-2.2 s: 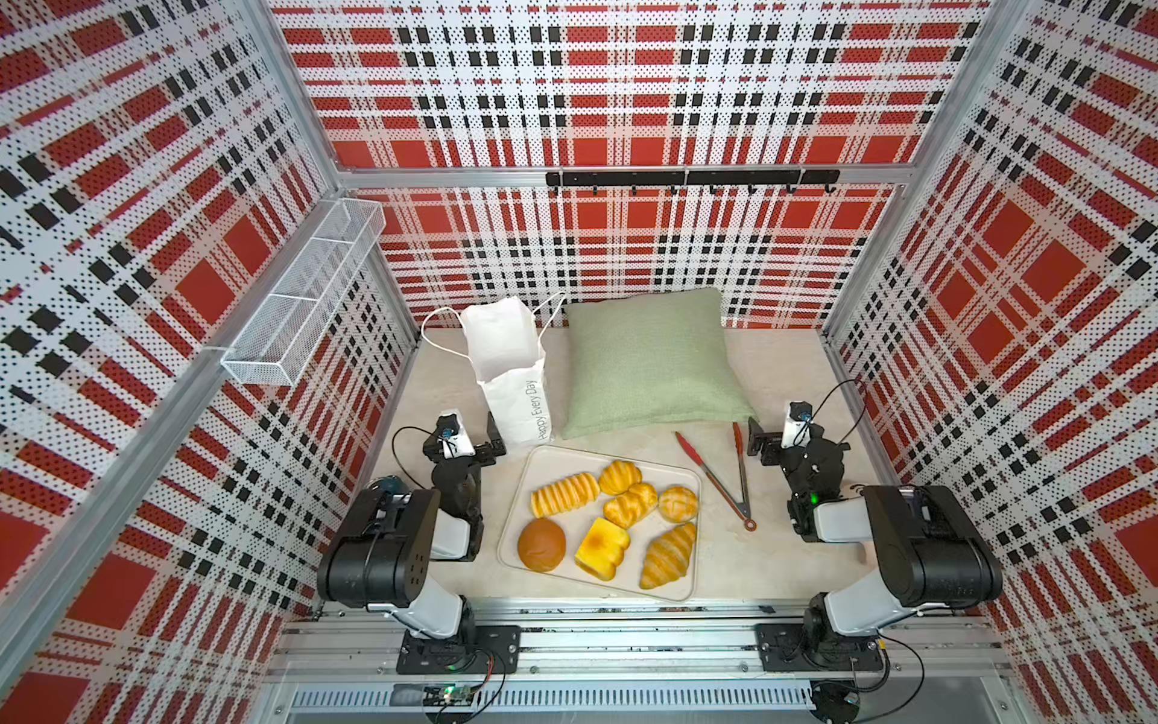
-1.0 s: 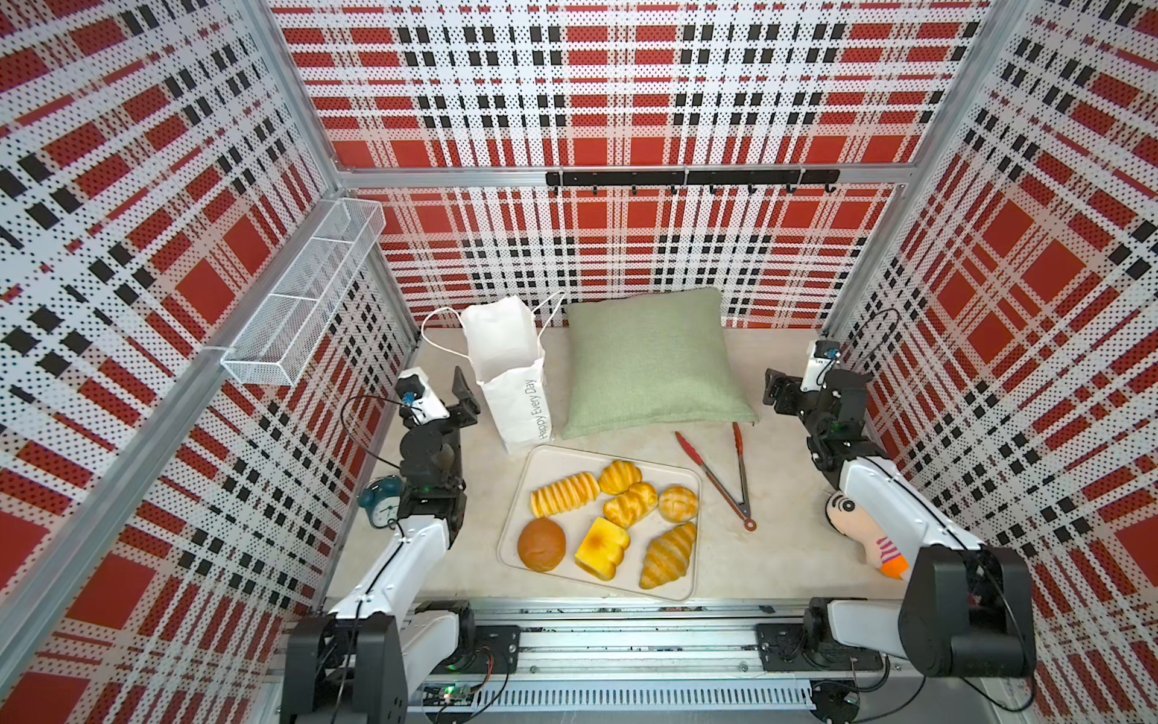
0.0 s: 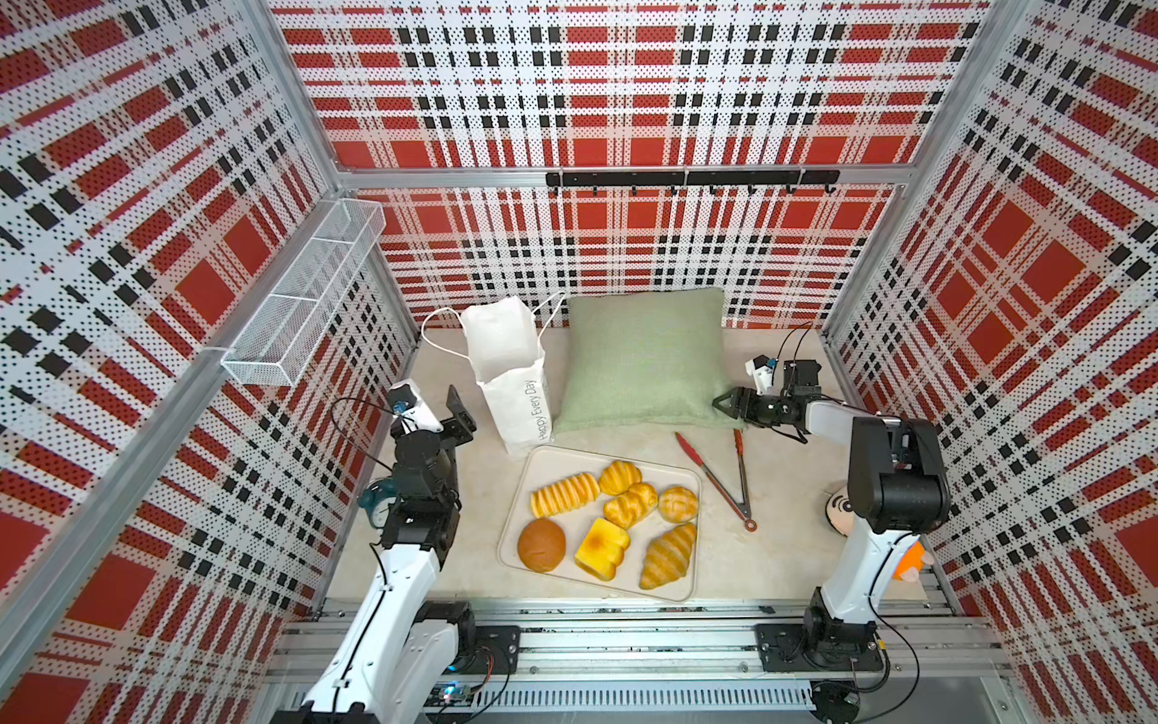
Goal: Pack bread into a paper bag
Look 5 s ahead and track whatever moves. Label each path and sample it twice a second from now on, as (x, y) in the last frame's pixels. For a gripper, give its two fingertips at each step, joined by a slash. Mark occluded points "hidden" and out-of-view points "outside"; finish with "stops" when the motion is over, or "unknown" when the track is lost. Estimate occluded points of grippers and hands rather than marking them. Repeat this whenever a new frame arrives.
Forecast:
green pillow: (644, 362) (721, 365) (780, 371) stops
white paper bag: (510, 371) (510, 371) (510, 371) (510, 371) (510, 371) (510, 371) (510, 371) (510, 371) (504, 372) (484, 374) (472, 376)
robot's left gripper: (414, 403)/(452, 388) (415, 407)/(452, 392) (419, 409)/(456, 395) (428, 409)/(464, 396) (438, 408)/(474, 397) (426, 397)/(445, 389) (455, 392)/(484, 385) (447, 353)/(476, 343) (454, 365)/(475, 357) (467, 364)/(469, 363) (437, 366)/(440, 365)
robot's right gripper: (715, 403)/(731, 410) (811, 396)/(812, 397) (880, 420)/(881, 421) (866, 381)/(891, 397) (816, 374)/(846, 386) (734, 438)/(762, 440) (664, 380)/(685, 377) (657, 389)/(678, 385) (667, 397)/(690, 392) (674, 402)/(699, 397) (685, 429)/(707, 421)

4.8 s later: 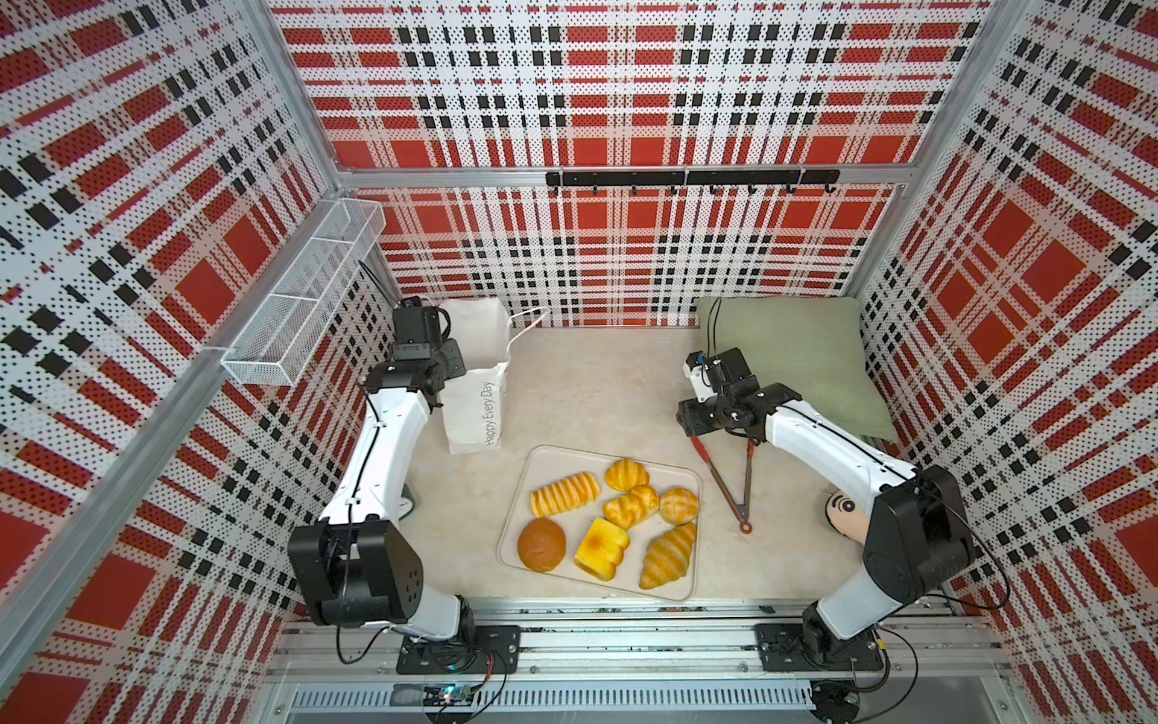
clear rectangular tray: (603, 521) (603, 521) (603, 521) (603, 521) (603, 521) (603, 521) (603, 521) (601, 484) (610, 468) (619, 453) (622, 443)
long ridged bread: (565, 492) (565, 492) (565, 492) (565, 492) (565, 492) (565, 492) (565, 492) (575, 443) (593, 425) (611, 409) (618, 400)
round brown bun: (541, 545) (541, 545) (541, 545) (541, 545) (541, 545) (541, 545) (541, 545) (536, 472) (550, 443) (566, 416) (574, 402)
yellow toast slice: (603, 548) (603, 548) (603, 548) (603, 548) (603, 548) (603, 548) (603, 548) (579, 497) (582, 476) (586, 454) (586, 440)
large croissant: (668, 556) (668, 556) (668, 556) (668, 556) (668, 556) (668, 556) (668, 556) (631, 534) (624, 524) (615, 506) (606, 493)
twisted bread roll: (630, 505) (630, 505) (630, 505) (630, 505) (630, 505) (630, 505) (630, 505) (623, 480) (629, 470) (633, 456) (631, 448)
small striped round roll: (626, 474) (626, 474) (626, 474) (626, 474) (626, 474) (626, 474) (626, 474) (635, 454) (649, 448) (658, 442) (660, 439)
small striped round roll: (677, 503) (677, 503) (677, 503) (677, 503) (677, 503) (677, 503) (677, 503) (664, 499) (665, 498) (660, 491) (654, 487)
robot's left gripper: (438, 358)/(441, 357) (436, 382)/(446, 380) (422, 385)/(449, 381) (408, 384)/(434, 378) stops
robot's right gripper: (679, 418)/(702, 411) (691, 446)/(710, 437) (678, 463)/(692, 450) (671, 474)/(681, 460) (666, 474)/(673, 463) (667, 470)/(669, 467) (667, 470)/(669, 467) (681, 469)/(682, 467) stops

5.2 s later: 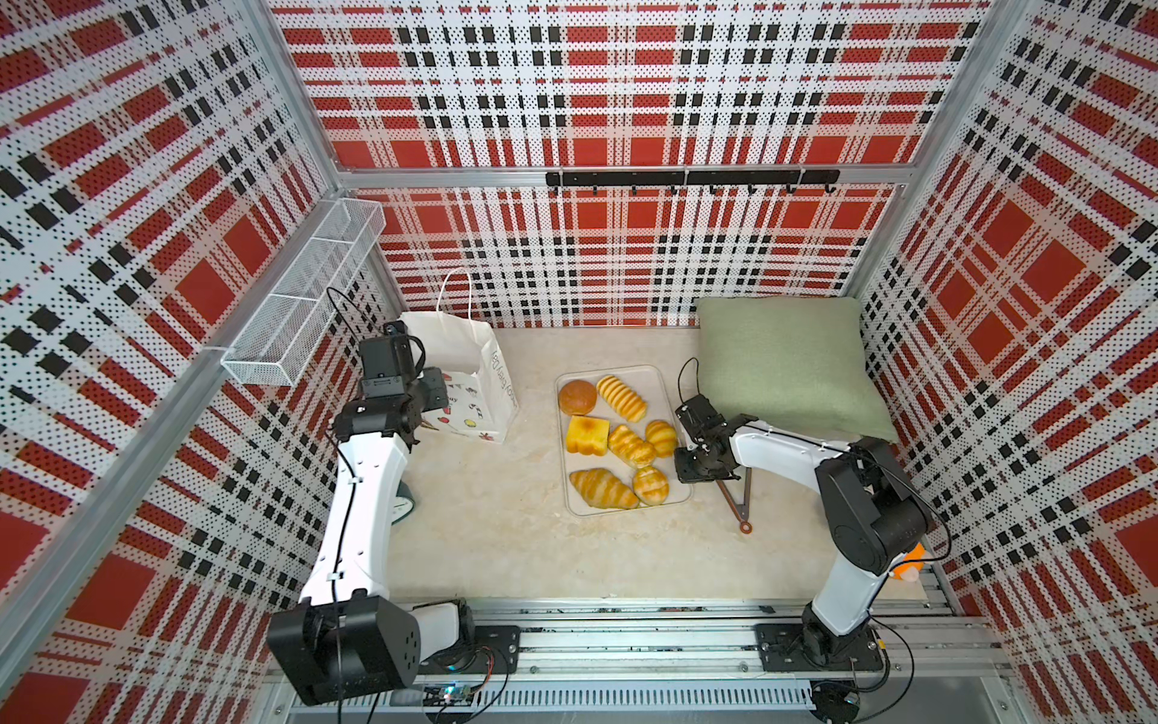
green pillow: (785, 366) (785, 366) (785, 366) (785, 366) (785, 366) (785, 366) (784, 368) (770, 380) (758, 385) (776, 368) (782, 367)
red kitchen tongs: (733, 476) (733, 476) (733, 476) (733, 476) (733, 476) (731, 475) (732, 478) (730, 492) (731, 501) (746, 491) (745, 498)
robot's left gripper: (418, 384)/(426, 383) (414, 392)/(435, 387) (422, 391)/(451, 386) (428, 391)/(457, 386) (428, 392)/(458, 387) (428, 394)/(458, 388) (430, 398)/(460, 393) (403, 402)/(435, 393) (421, 408)/(449, 400) (433, 404)/(463, 398) (431, 407)/(461, 401)
robot's right gripper: (684, 475)/(690, 475) (711, 470)/(729, 470) (738, 512)/(760, 513) (734, 500)/(756, 502) (722, 496)/(758, 497) (715, 485)/(752, 485) (722, 477)/(737, 477) (720, 493)/(730, 493) (726, 518)/(736, 519) (740, 480)/(752, 484) (738, 502)/(754, 507)

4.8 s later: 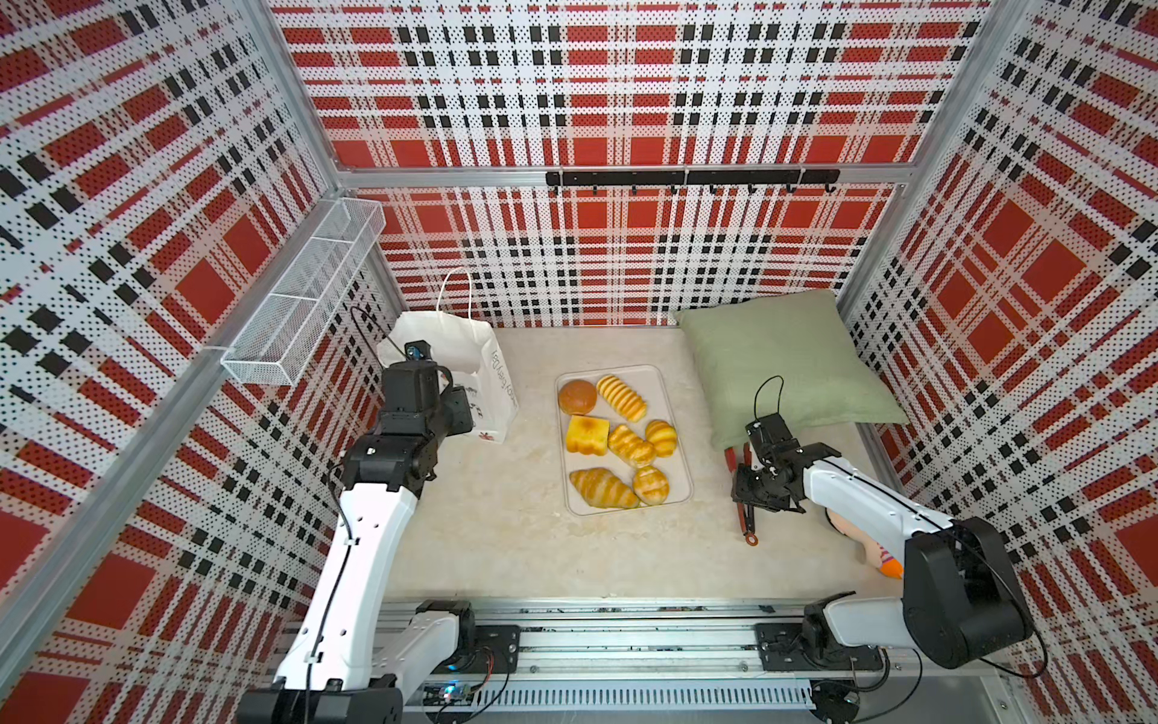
red kitchen tongs: (744, 492) (747, 502) (747, 487) (722, 453) (660, 337) (657, 340) (649, 346) (649, 348) (661, 348) (647, 358) (639, 360)
robot's left gripper: (432, 404)/(463, 398) (429, 411)/(459, 405) (432, 412)/(463, 406) (415, 374)/(454, 369) (582, 374)/(599, 384) (610, 349)/(617, 368) (627, 343)/(632, 361) (639, 326)/(641, 343) (636, 334)/(638, 350) (640, 330)/(642, 346) (643, 337)/(643, 338)
robot's right gripper: (735, 494)/(754, 499) (737, 508)/(754, 515) (740, 504)/(751, 508) (713, 456)/(722, 459) (661, 351)/(664, 350) (655, 357)/(658, 355) (644, 370)/(646, 368) (642, 369)/(644, 366) (656, 367)/(659, 364) (643, 376)/(646, 374) (633, 381)/(636, 378)

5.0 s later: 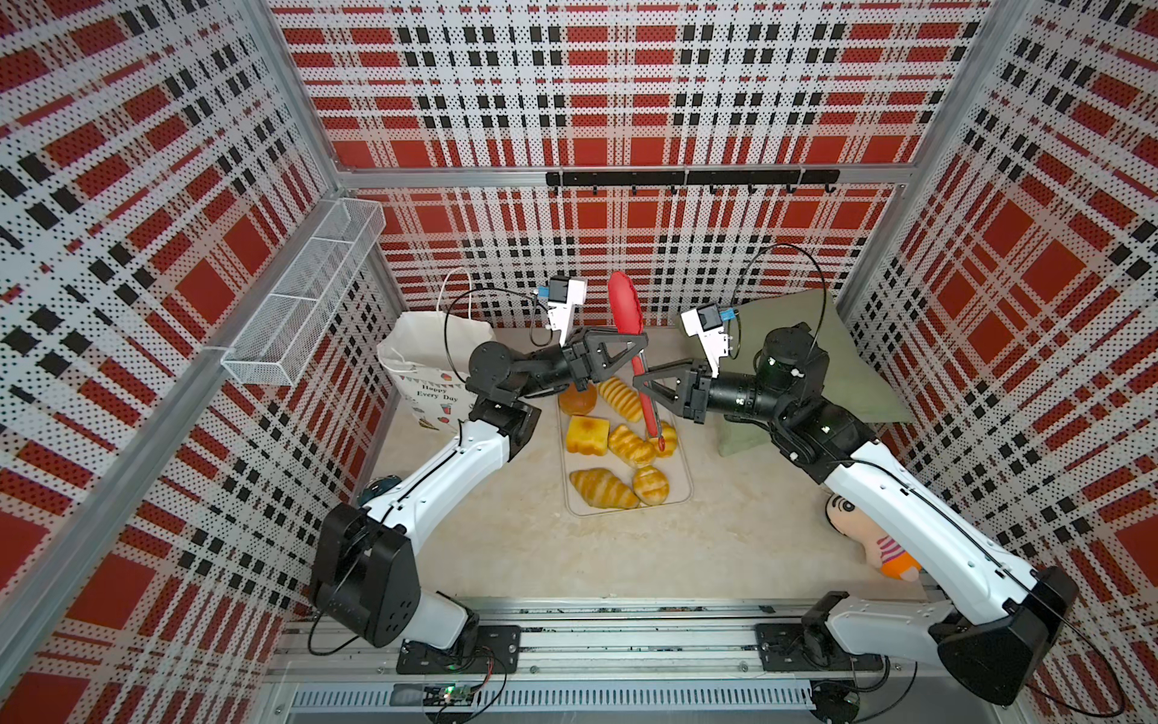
red kitchen tongs: (639, 360) (637, 357) (634, 353) (632, 351) (631, 351) (632, 354) (637, 360) (654, 370) (678, 395) (700, 429) (707, 437)
robot's left gripper: (643, 337)/(643, 339) (642, 333)/(642, 336) (641, 326)/(640, 328) (636, 322)/(635, 324) (635, 324)/(634, 326) (635, 325)/(633, 326) (618, 322)/(611, 330) (585, 372)/(581, 370) (599, 417)/(622, 418) (437, 436)/(481, 410) (430, 427)/(470, 397)
robot's right gripper: (634, 382)/(637, 378) (632, 376)/(639, 370) (622, 374)/(631, 368) (612, 376)/(621, 370) (616, 372)/(625, 366) (616, 370)/(621, 366) (621, 377)/(632, 372) (644, 381)/(659, 376) (671, 395)/(688, 390) (689, 443)/(708, 436) (698, 453)/(718, 445)

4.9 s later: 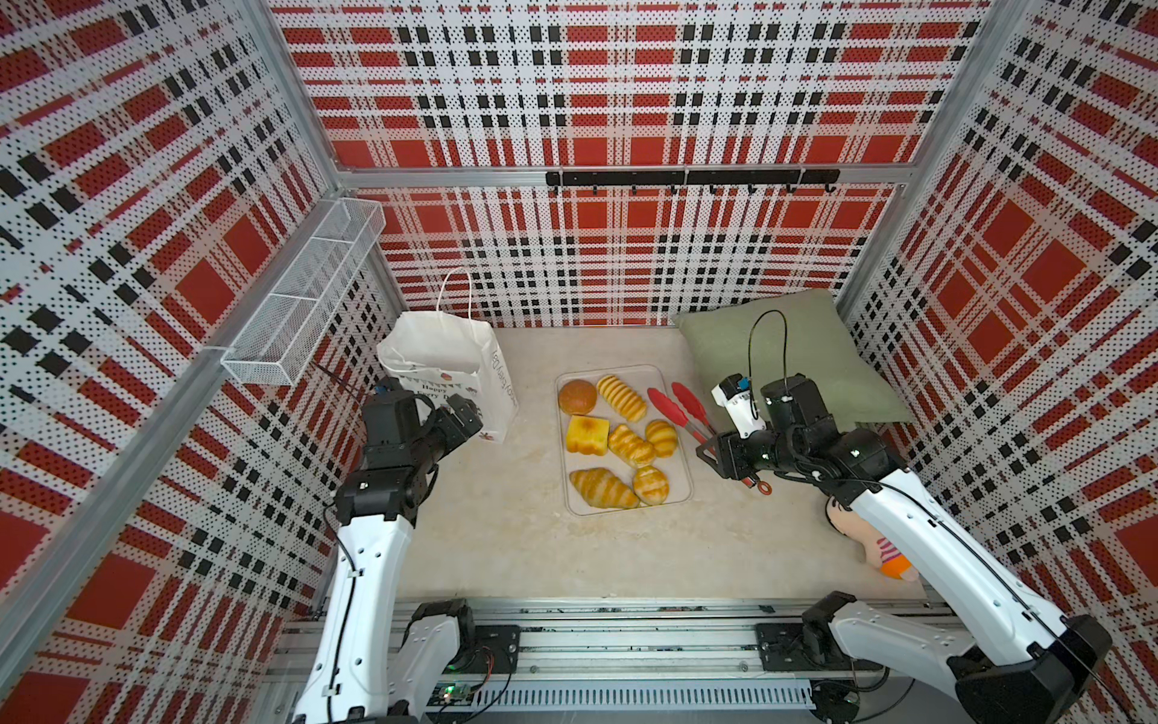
white paper bag: (451, 375) (451, 375) (452, 375) (454, 375) (451, 381) (457, 382) (478, 374) (467, 382) (484, 381) (498, 379) (503, 378)
red kitchen tongs: (707, 436) (704, 438) (704, 438) (704, 438) (695, 431) (687, 425) (680, 420) (669, 413) (664, 414) stops
robot's left gripper: (432, 434)/(472, 405) (430, 410)/(468, 380) (431, 396)/(462, 363) (442, 386)/(455, 371) (458, 393)/(460, 392) (495, 411)/(496, 411) (488, 410)/(490, 410) (478, 411)/(480, 411) (498, 416)/(499, 416) stops
robot's right gripper: (698, 452)/(718, 444) (695, 453)/(714, 446) (695, 452)/(714, 445) (695, 452)/(714, 446) (697, 462)/(715, 455) (682, 441)/(700, 433) (675, 435)/(694, 426) (667, 432)/(685, 422) (665, 434)/(682, 422) (661, 428)/(678, 415) (659, 438)/(671, 429)

